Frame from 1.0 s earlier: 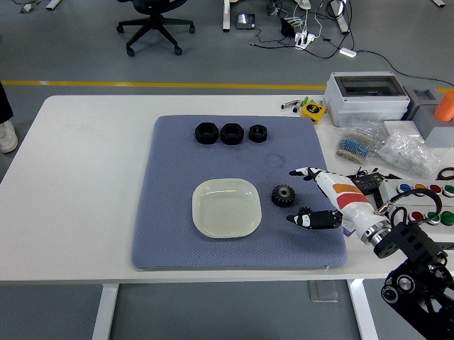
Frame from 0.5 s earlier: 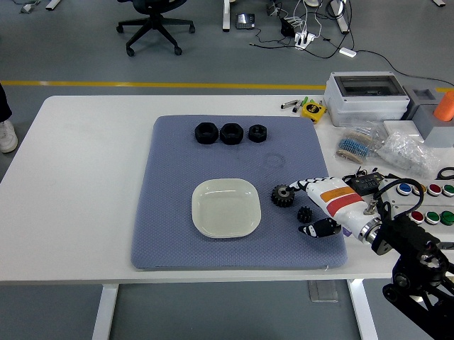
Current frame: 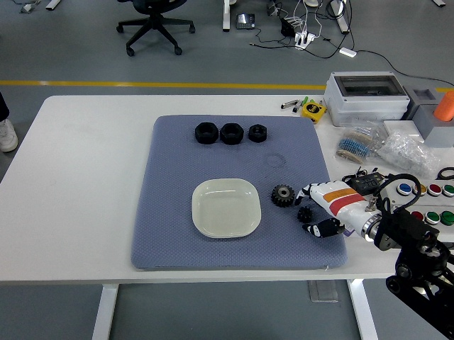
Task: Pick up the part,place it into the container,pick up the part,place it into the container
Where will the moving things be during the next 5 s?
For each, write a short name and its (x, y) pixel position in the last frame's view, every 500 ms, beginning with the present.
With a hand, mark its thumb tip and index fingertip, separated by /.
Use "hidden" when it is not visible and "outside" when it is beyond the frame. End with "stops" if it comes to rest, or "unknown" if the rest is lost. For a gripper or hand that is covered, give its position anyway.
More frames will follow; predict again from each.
small black gear: (305, 215) (305, 215) (305, 212) (293, 205) (263, 207) (229, 227) stops
five-fingered robot hand: (303, 227)/(296, 203) (306, 224)/(302, 207) (307, 220)/(303, 206) (295, 213)/(291, 198) (262, 211)/(256, 186) (223, 216)/(214, 173) (252, 200)/(244, 155) (277, 209)/(274, 174) (278, 210)/(278, 181) (280, 204)/(285, 184) (278, 201)/(283, 182)

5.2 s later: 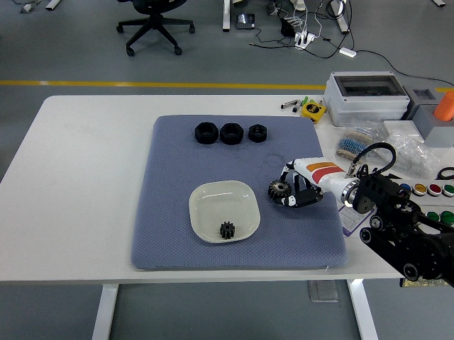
large black gear: (279, 191) (270, 175) (233, 188) (231, 200) stops
five-fingered robot hand: (277, 200)/(282, 181) (267, 186)/(272, 165) (230, 200)/(233, 176) (223, 212)/(217, 163) (236, 182)/(244, 128) (254, 153)/(264, 118) (292, 141)/(289, 125) (330, 140)/(313, 133) (340, 164)/(326, 136) (334, 165)/(328, 134) (332, 167)/(328, 133)

